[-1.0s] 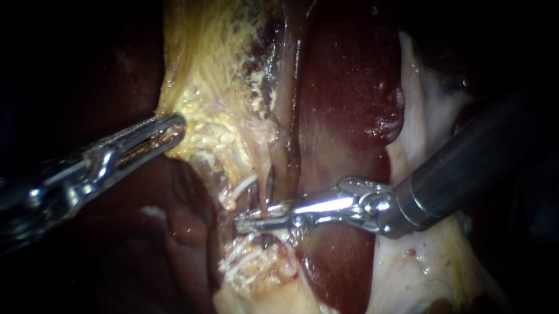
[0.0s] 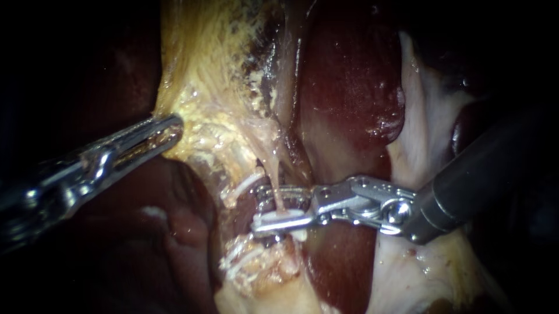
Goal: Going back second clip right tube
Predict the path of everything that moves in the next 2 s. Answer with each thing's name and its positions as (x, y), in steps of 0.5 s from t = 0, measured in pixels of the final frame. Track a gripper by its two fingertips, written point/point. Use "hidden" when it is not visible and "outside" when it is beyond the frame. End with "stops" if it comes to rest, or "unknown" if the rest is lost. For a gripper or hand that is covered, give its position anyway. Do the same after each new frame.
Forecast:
right gripper: (259, 190)/(254, 229) (259, 200)/(259, 240) (287, 180)/(289, 227) (325, 153)/(329, 206) (336, 139)/(341, 197)

